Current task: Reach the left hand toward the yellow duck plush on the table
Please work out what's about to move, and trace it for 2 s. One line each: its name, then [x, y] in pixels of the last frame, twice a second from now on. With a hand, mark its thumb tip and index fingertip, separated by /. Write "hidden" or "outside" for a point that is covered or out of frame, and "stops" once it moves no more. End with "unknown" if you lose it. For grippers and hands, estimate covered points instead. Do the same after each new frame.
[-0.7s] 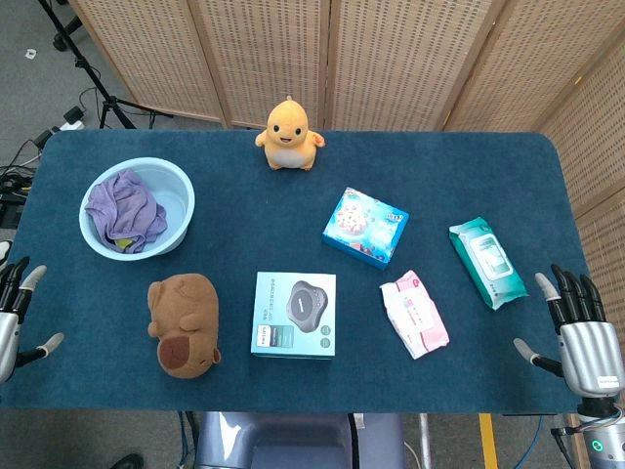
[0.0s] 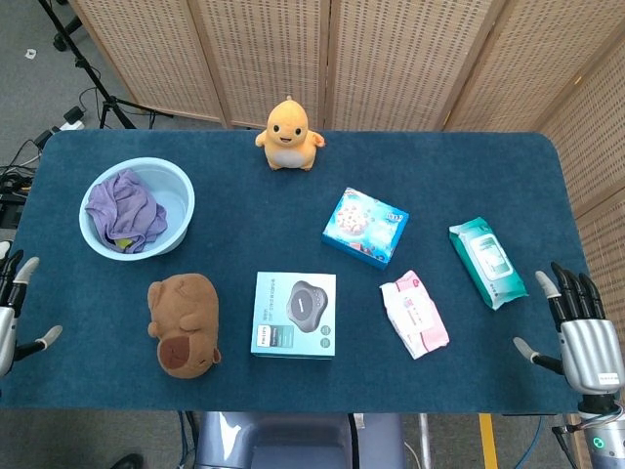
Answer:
left robot hand: [60, 328]/[36, 259] [94, 248]/[84, 190] [158, 169]/[168, 132] [230, 165]/[240, 136] [254, 161]/[267, 132]
right robot hand: [516, 339]/[538, 273] [513, 331]/[535, 264] [522, 322]/[545, 257] [535, 318]/[563, 255] [544, 318]/[574, 255]

